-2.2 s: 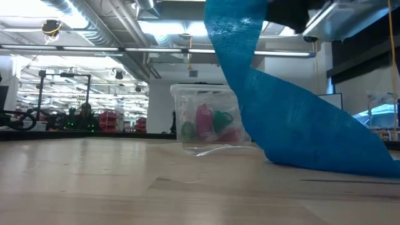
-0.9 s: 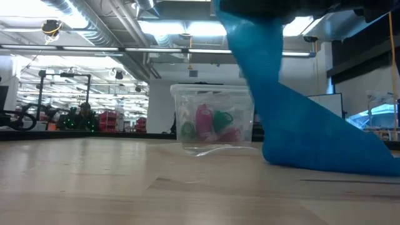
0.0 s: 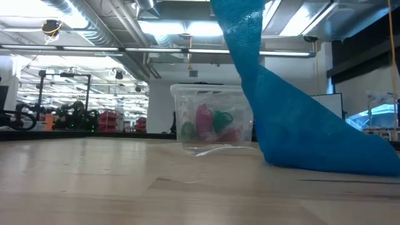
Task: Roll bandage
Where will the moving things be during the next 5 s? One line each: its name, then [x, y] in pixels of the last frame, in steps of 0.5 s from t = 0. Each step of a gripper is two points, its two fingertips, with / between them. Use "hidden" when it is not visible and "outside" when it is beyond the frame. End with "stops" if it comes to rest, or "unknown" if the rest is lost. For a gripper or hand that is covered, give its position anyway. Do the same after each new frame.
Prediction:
blue bandage: [292, 99] [297, 99] [297, 98] [289, 95] [273, 95] [258, 96] [253, 94] [252, 92] [236, 80] [229, 73] [227, 76]
robot's right gripper: outside outside outside outside outside outside outside outside outside outside [279, 36]/[274, 49]

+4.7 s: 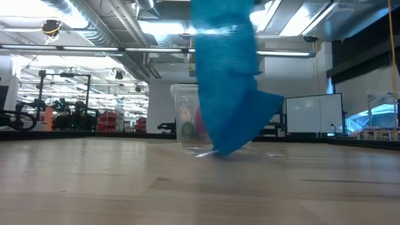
blue bandage: [233, 74] [224, 77] [227, 81] [240, 79] [270, 76] [217, 85] [202, 84] [206, 81] [211, 81] [221, 78] hidden
robot's right gripper: outside [275, 69]/[274, 82] [251, 117]/[256, 125] [291, 135]/[291, 135] [314, 131]/[311, 134] [338, 20]/[309, 64] outside outside outside outside outside

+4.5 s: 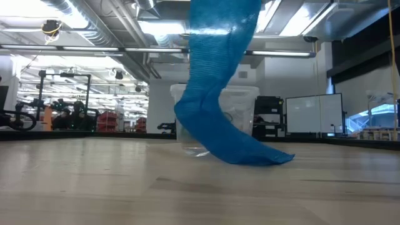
blue bandage: [221, 78] hidden hidden hidden hidden hidden [243, 51] [238, 67] [231, 77] [225, 77] [238, 59]
robot's left gripper: outside outside outside outside outside outside outside [199, 39]/[199, 39] [200, 41]/[201, 40] [201, 34]/[201, 34] outside
robot's right gripper: outside outside outside outside outside outside [228, 37]/[233, 43] [241, 40]/[243, 63] outside/[260, 19] outside/[289, 5] outside

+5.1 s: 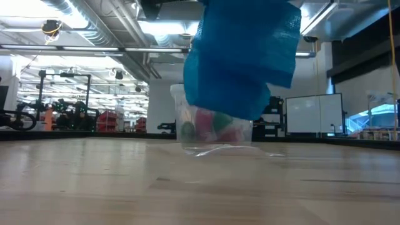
blue bandage: [241, 54] [244, 45] [246, 35] [248, 32] [250, 50] [252, 68] [253, 75] [233, 75] [218, 75] stops
robot's right gripper: outside [290, 7]/[284, 11] outside [294, 38]/[294, 37] [358, 59]/[340, 64] outside outside outside [236, 4]/[236, 4] outside outside

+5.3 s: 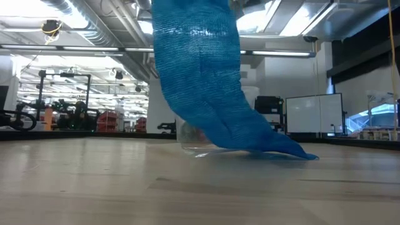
blue bandage: [212, 76] [216, 80] [217, 77] [214, 76] [215, 76] [215, 76] [212, 79] [212, 79] [217, 77] [221, 76] [223, 76]

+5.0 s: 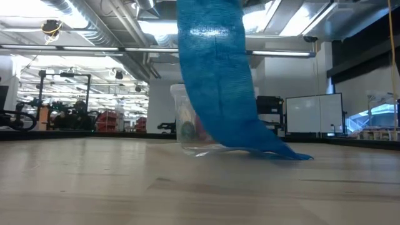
blue bandage: [223, 76] [232, 74] [245, 72] hidden hidden [227, 1] [229, 4] [217, 13] [205, 23] [205, 30] [212, 35]
robot's left gripper: outside outside outside outside outside outside outside outside [176, 18]/[176, 18] stops
robot's right gripper: outside outside outside outside outside outside outside [199, 54]/[205, 63] [216, 40]/[220, 61] [240, 45]/[241, 66] [218, 40]/[223, 54]

